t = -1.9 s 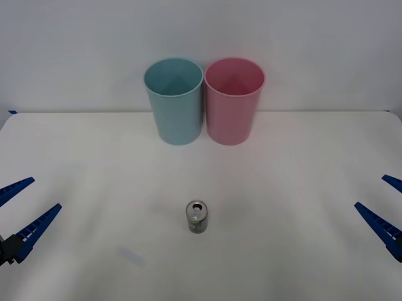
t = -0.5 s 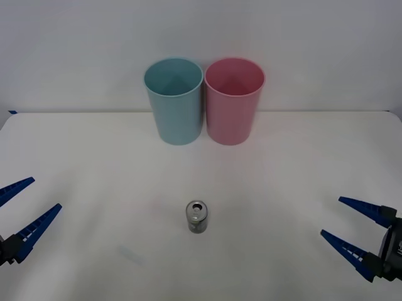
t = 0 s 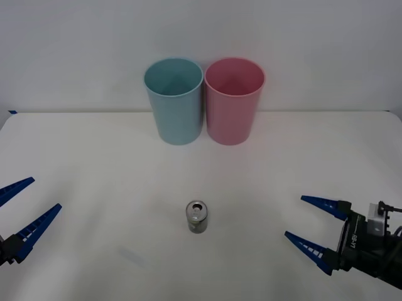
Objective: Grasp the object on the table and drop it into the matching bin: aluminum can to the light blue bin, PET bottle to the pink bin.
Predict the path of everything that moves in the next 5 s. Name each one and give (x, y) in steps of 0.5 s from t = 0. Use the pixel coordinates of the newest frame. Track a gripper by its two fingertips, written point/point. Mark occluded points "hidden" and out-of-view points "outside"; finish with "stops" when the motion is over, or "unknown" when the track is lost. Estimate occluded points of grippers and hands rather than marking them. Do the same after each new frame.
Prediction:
aluminum can: (197, 217) (197, 217) (197, 217) (197, 217) (197, 217) (197, 217) (197, 217) (197, 216) (202, 214) (220, 207) (237, 189)
robot's right gripper: (290, 234)/(304, 201) (258, 239)/(273, 205) (227, 240)/(245, 207) (206, 237)/(226, 205) (190, 232)/(212, 201) (180, 230)/(203, 199) (183, 225)/(199, 204) (189, 215)/(191, 213) (193, 210)/(194, 208) (211, 204)/(213, 202) (230, 183)/(232, 181)

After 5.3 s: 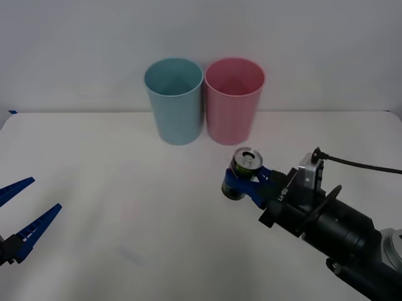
aluminum can: (241, 174) (229, 124) (216, 84) (202, 67) (188, 55) (174, 42) (173, 60) (172, 79) (171, 99) hidden hidden
robot's right gripper: (231, 167)/(233, 165) (218, 119)/(220, 117) (206, 77)/(208, 76) (189, 49)/(191, 48) (176, 35)/(178, 34) (166, 34)/(169, 34) (160, 36)/(175, 31) (151, 39)/(187, 27) (167, 52)/(203, 36) (198, 92)/(231, 69) (228, 127)/(257, 99)

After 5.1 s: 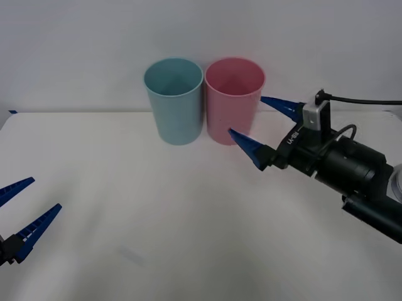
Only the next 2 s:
robot's right gripper: (234, 131)/(262, 103) (270, 162)/(295, 129) (299, 183)/(325, 151) (321, 202)/(343, 170) (331, 208)/(354, 179)

